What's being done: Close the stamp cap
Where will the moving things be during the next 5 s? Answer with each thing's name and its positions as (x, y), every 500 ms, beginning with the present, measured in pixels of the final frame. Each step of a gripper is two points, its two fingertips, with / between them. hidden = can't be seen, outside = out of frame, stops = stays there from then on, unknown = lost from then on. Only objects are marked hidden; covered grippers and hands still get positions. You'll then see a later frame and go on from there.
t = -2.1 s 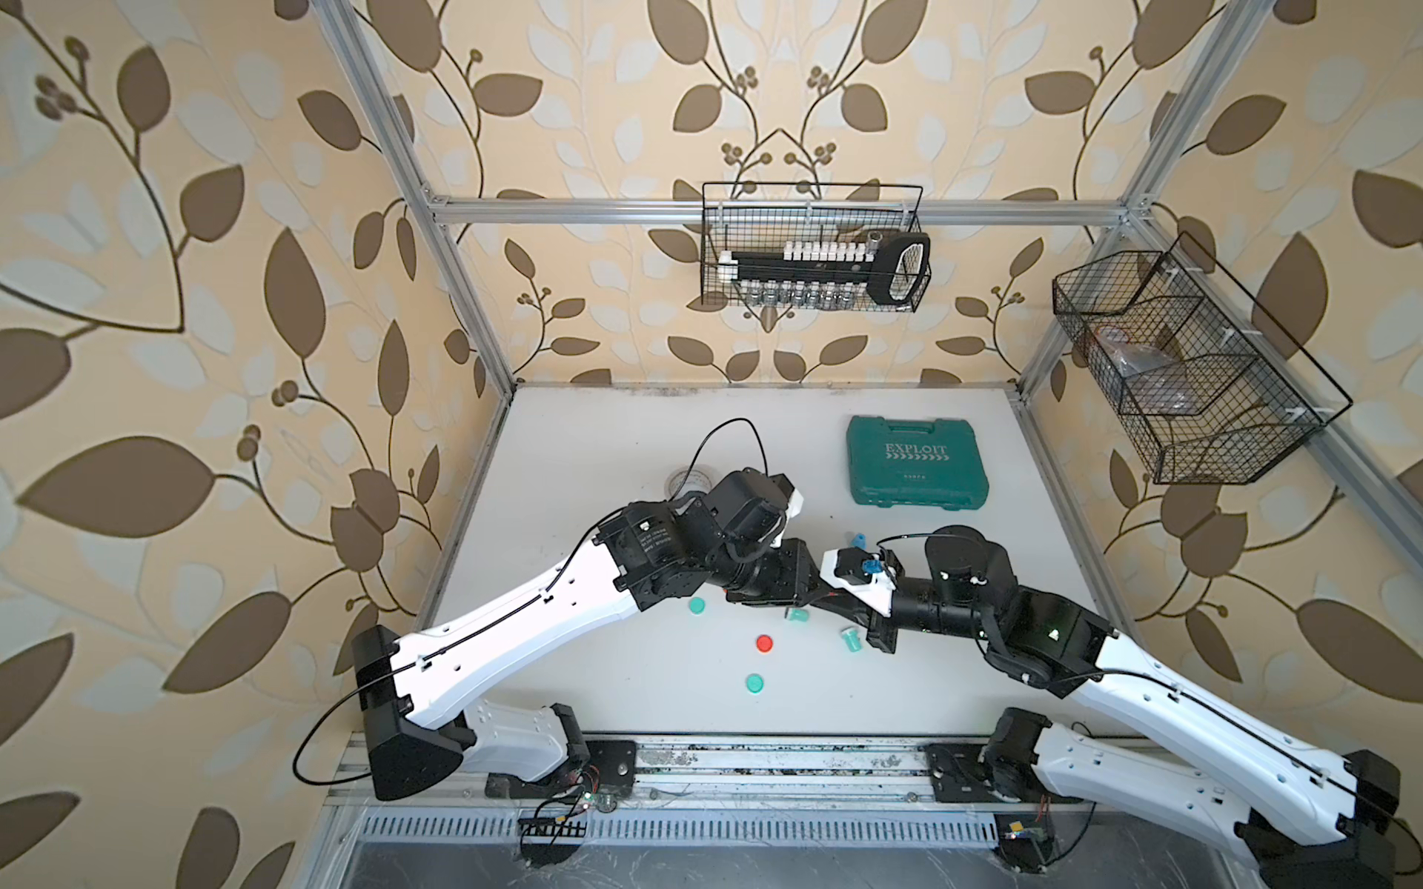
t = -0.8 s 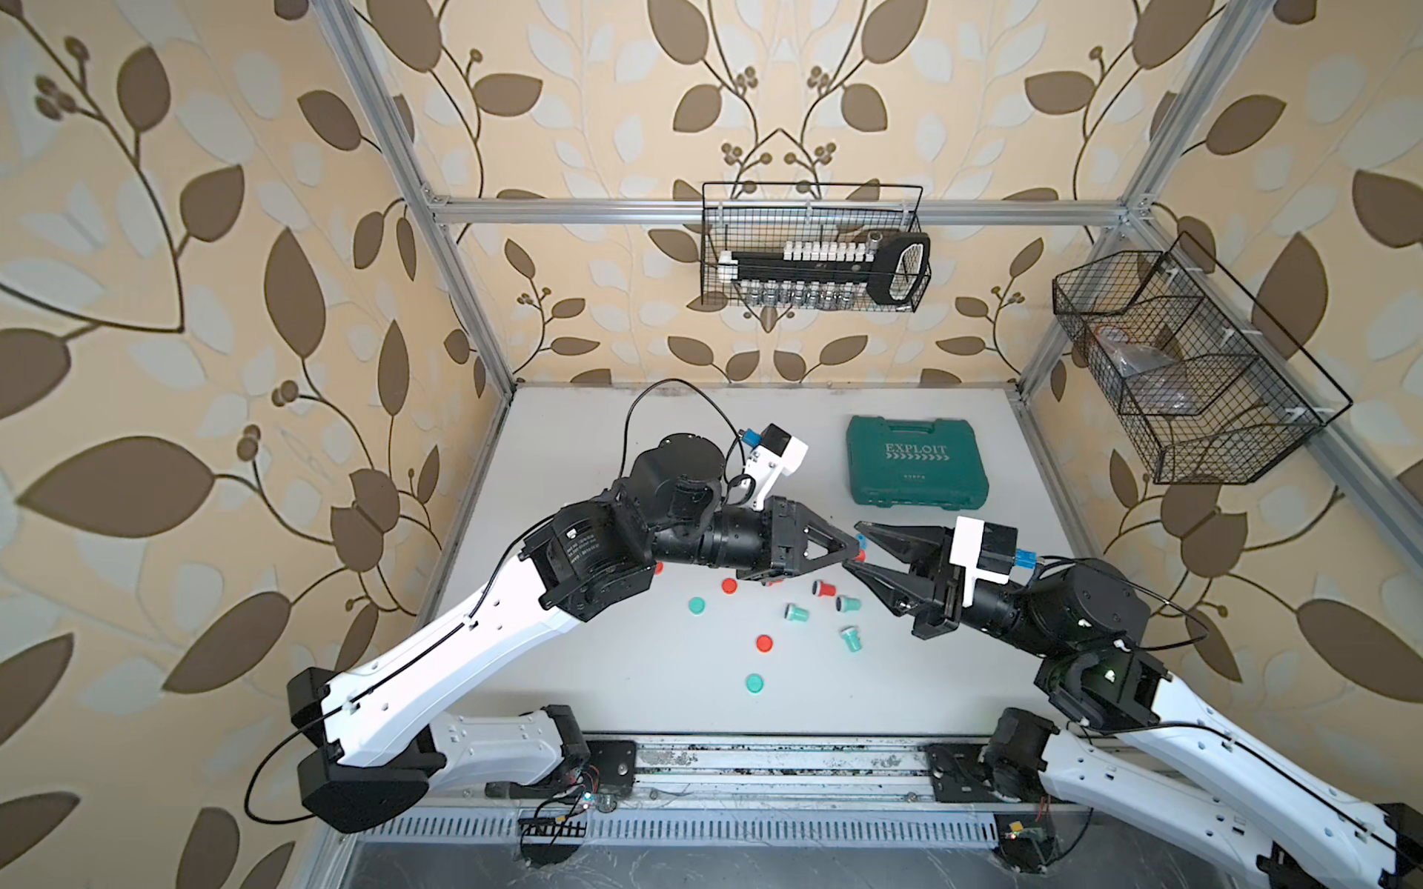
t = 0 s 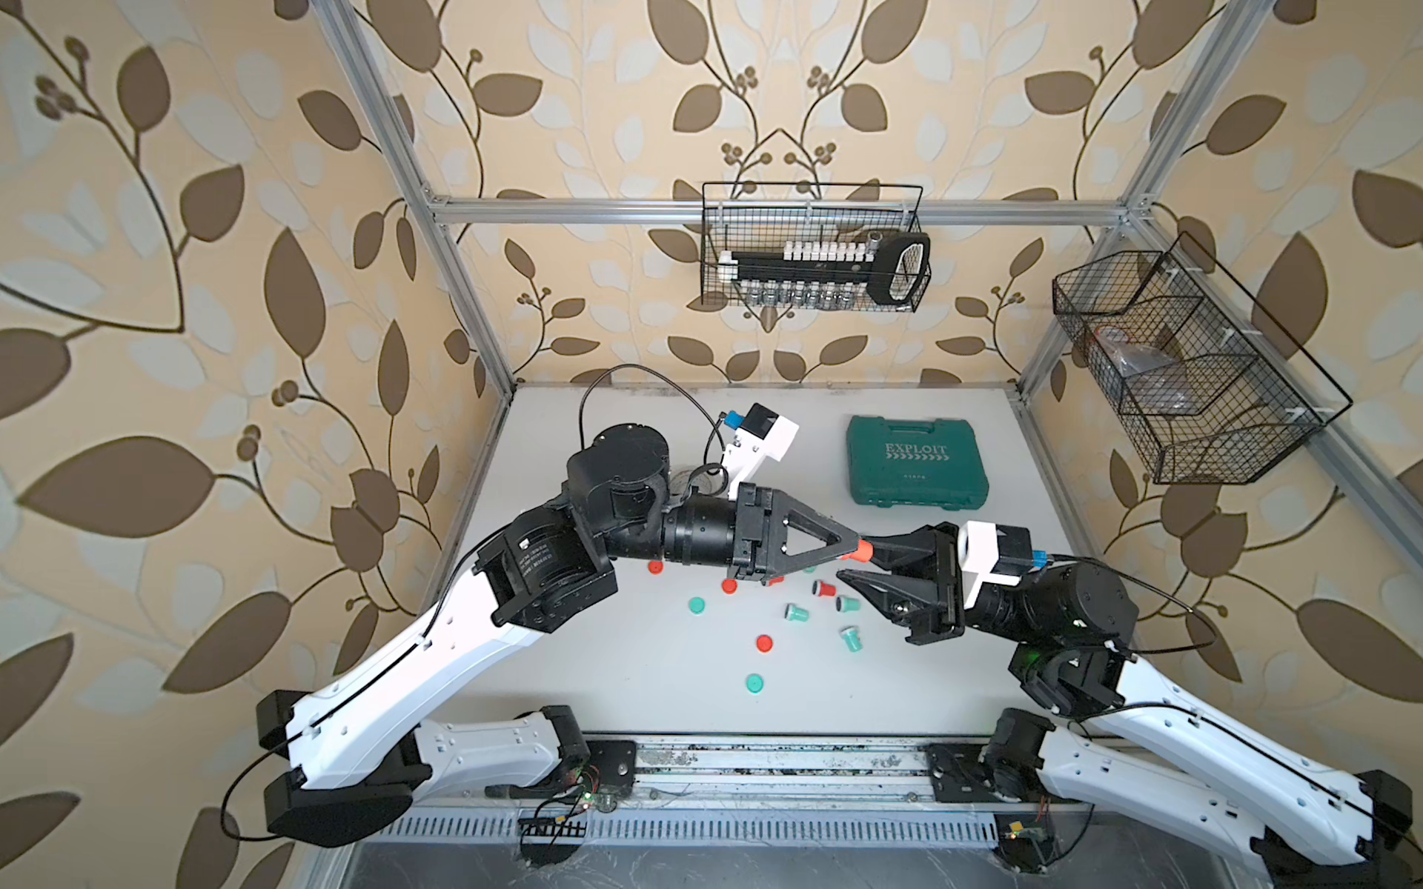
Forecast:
red stamp: (858, 549) (861, 551) (863, 549) (863, 545) (840, 517) (819, 522) (801, 563) hidden hidden hidden hidden
robot's left gripper: (848, 545)/(855, 541) (849, 547)/(856, 543) (852, 547)/(858, 543) (854, 543)/(861, 538) (755, 501)/(779, 487) (668, 534)/(697, 524) (659, 565)/(681, 560) (645, 565)/(665, 558) (627, 557)/(646, 546) stops
robot's right gripper: (842, 567)/(844, 543) (849, 567)/(850, 542) (850, 554)/(851, 542) (852, 548)/(853, 539) (841, 523)/(843, 517) (804, 529)/(808, 526) (802, 569)/(806, 567) (766, 618)/(771, 616) (764, 644)/(768, 641) stops

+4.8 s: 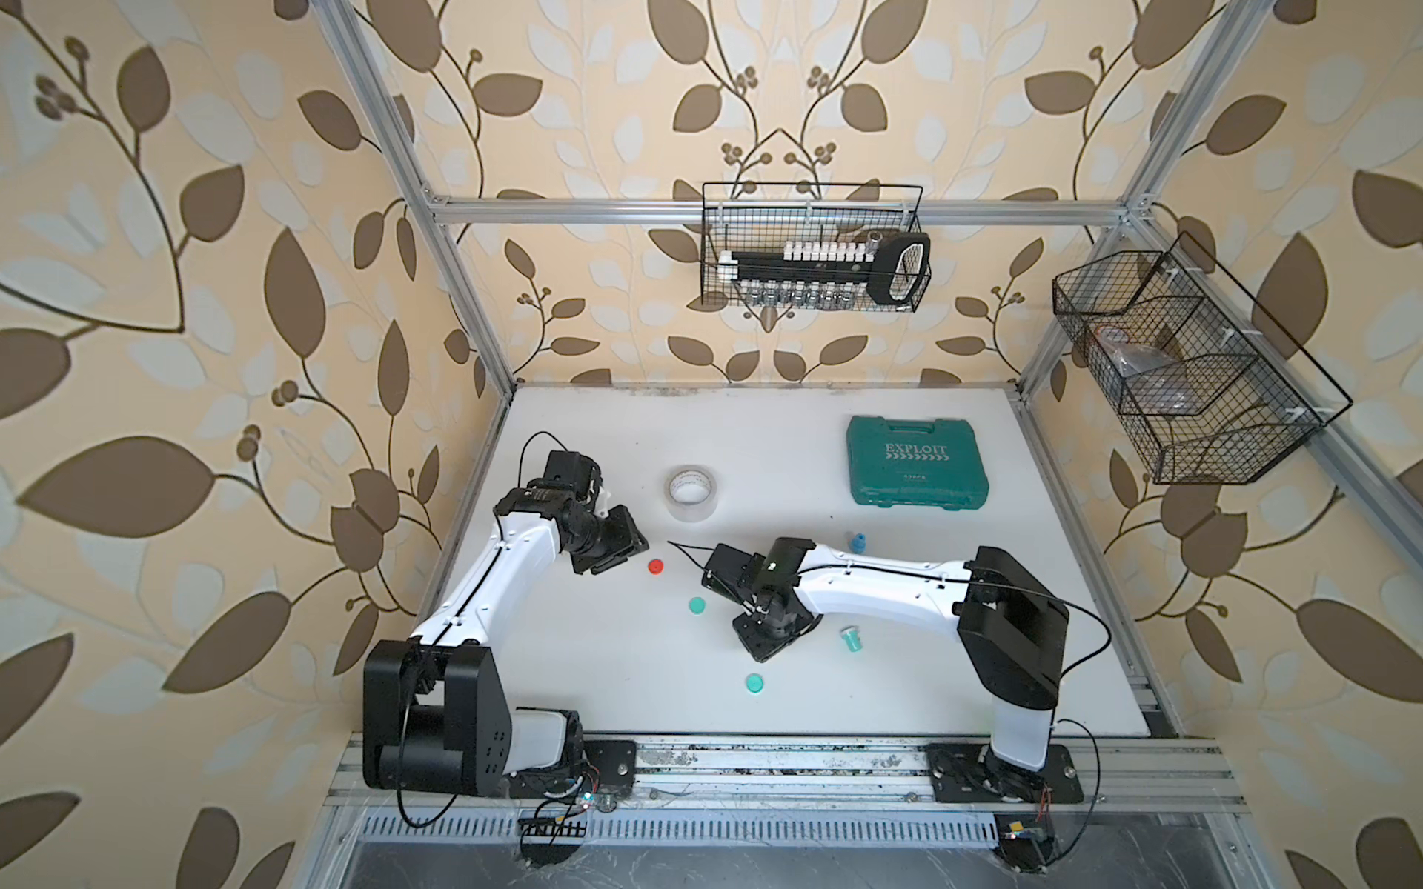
red stamp: hidden hidden hidden hidden hidden (763, 651) (763, 651) (763, 651) (763, 651) (763, 650) (776, 619)
red stamp cap: hidden hidden hidden hidden hidden (763, 653) (763, 653) (763, 653) (763, 653) (763, 652) (776, 622)

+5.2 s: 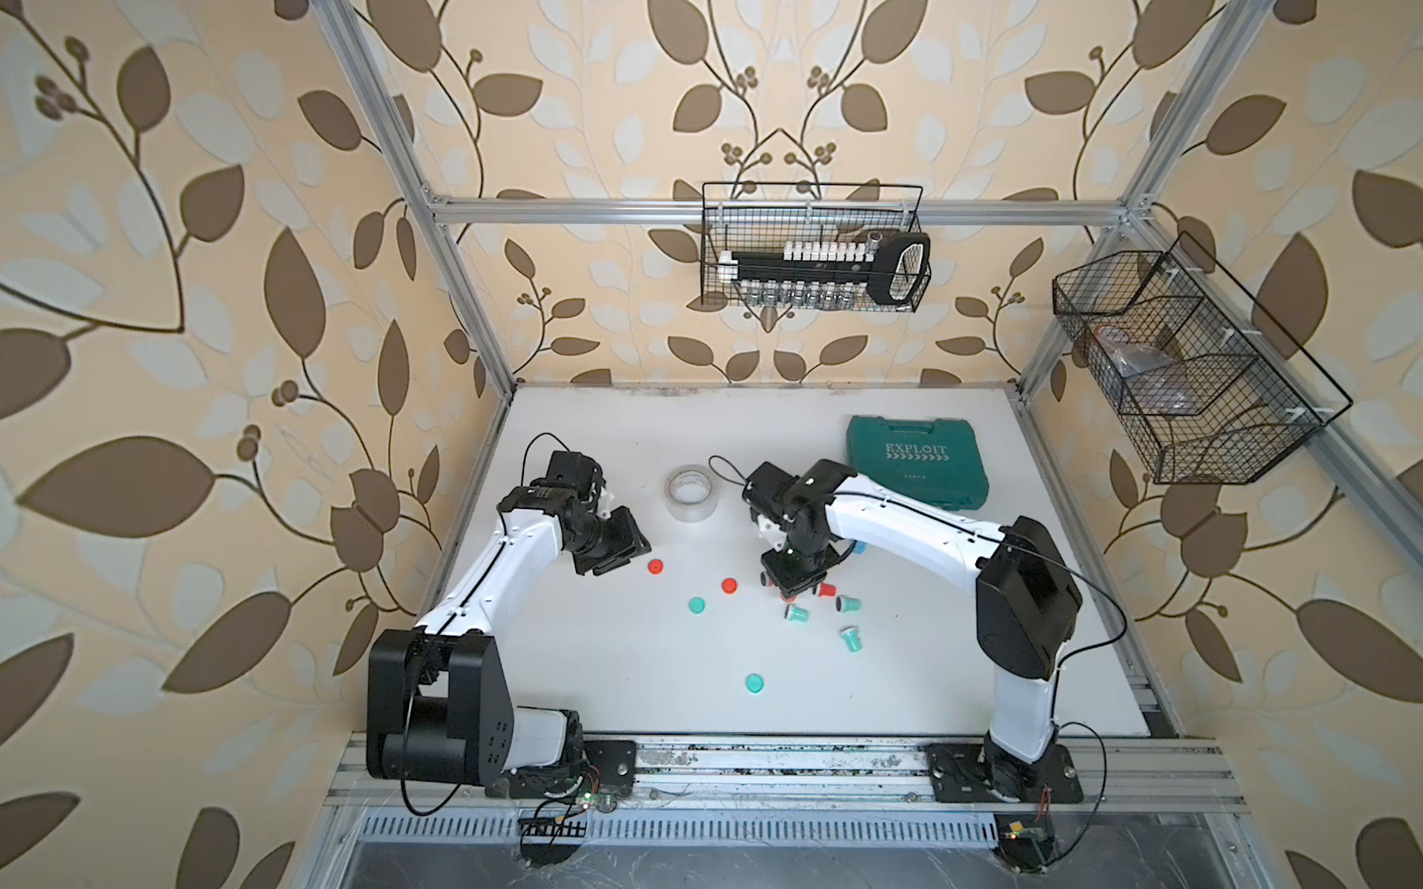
red stamp: (787, 593) (838, 531) (835, 533) (834, 533) (834, 533) hidden hidden (834, 533) (834, 533) hidden hidden
red stamp cap: (787, 596) (838, 536) (835, 537) (834, 538) (834, 538) hidden hidden (834, 538) (834, 538) hidden hidden
green stamp: (852, 638) (852, 638) (852, 638) (852, 638) (852, 638) (852, 638) hidden hidden hidden hidden (809, 592)
robot's left gripper: (630, 559)/(649, 548) (630, 559)/(649, 548) (630, 559)/(649, 548) (630, 559)/(649, 548) (630, 559)/(649, 548) (631, 559)/(650, 548) (633, 559)/(651, 549) (633, 559)/(651, 549) (633, 559)/(651, 549) (676, 574)/(697, 567) (747, 579)/(771, 573)
robot's right gripper: (792, 589)/(797, 587) (840, 531)/(844, 530) (835, 535)/(839, 534) (829, 528)/(841, 524) (829, 526)/(842, 522) (852, 611)/(866, 605) (848, 641)/(862, 636) (848, 650)/(861, 646) (850, 650)/(856, 648) (829, 624)/(833, 621) (810, 606)/(814, 602)

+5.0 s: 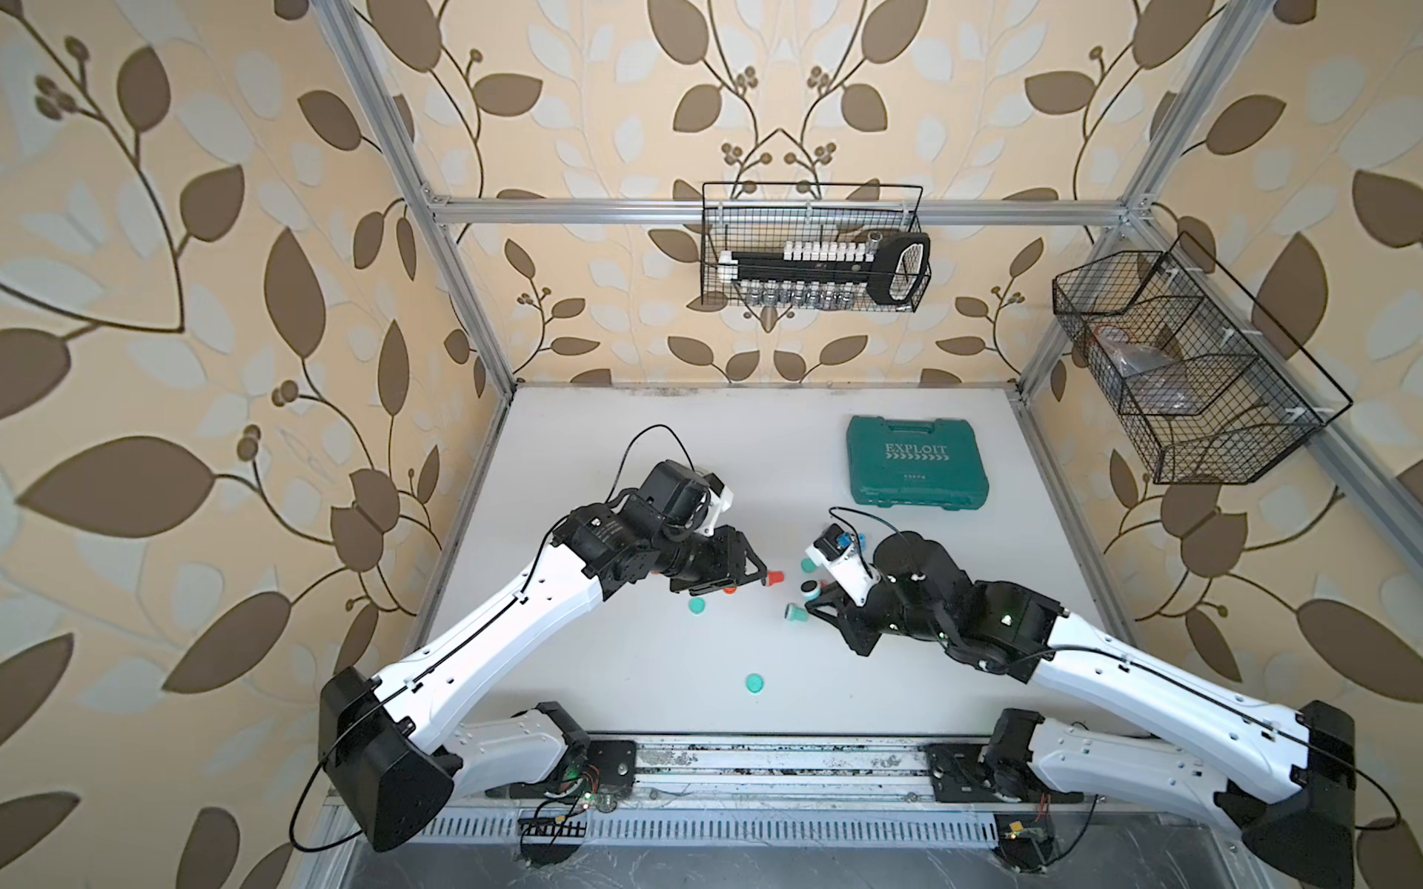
green stamp: (809, 591) (809, 601) (809, 602) hidden hidden hidden (863, 549) (881, 547) stops
robot's left gripper: (744, 578)/(767, 573) (781, 581)/(807, 578) (799, 591)/(825, 588) (812, 595)/(833, 594) (816, 595)/(831, 594) (823, 571)/(836, 569) (851, 545)/(860, 541) (870, 544)/(877, 539) stops
robot's right gripper: (811, 605)/(814, 600) (809, 610)/(811, 604) (810, 612)/(811, 606) (818, 600)/(820, 593) (819, 599)/(821, 593) (842, 593)/(853, 563) (861, 570)/(872, 530) (855, 562)/(861, 528) (869, 556)/(872, 534) stops

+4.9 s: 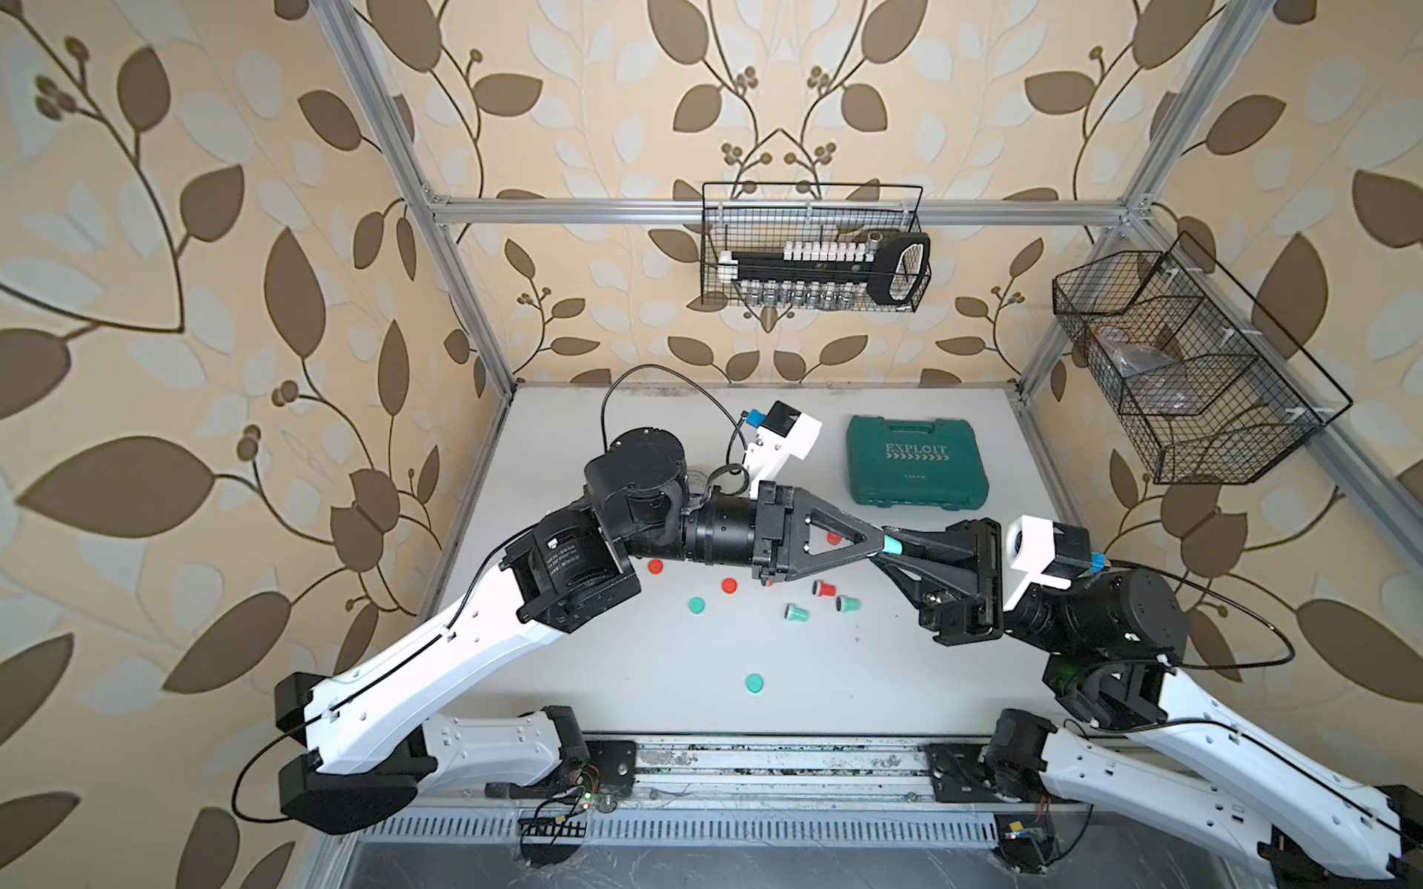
green stamp: (887, 545) (885, 538) (874, 540) (881, 522) (837, 527) (825, 562) (818, 582) hidden hidden hidden hidden
robot's left gripper: (874, 542)/(880, 537) (874, 540)/(880, 535) (855, 538)/(864, 534) (766, 521)/(792, 516) (693, 513)/(723, 502) (651, 544)/(681, 533) (637, 548)/(670, 541) (628, 547)/(660, 539) stops
robot's right gripper: (875, 547)/(876, 535) (873, 542)/(874, 530) (861, 542)/(862, 534) (877, 526)/(879, 519) (834, 529)/(838, 526) (822, 566)/(826, 564) (815, 583)/(819, 581) (788, 615)/(793, 612) (754, 664)/(758, 661) (761, 682)/(766, 678) (757, 685)/(761, 681)

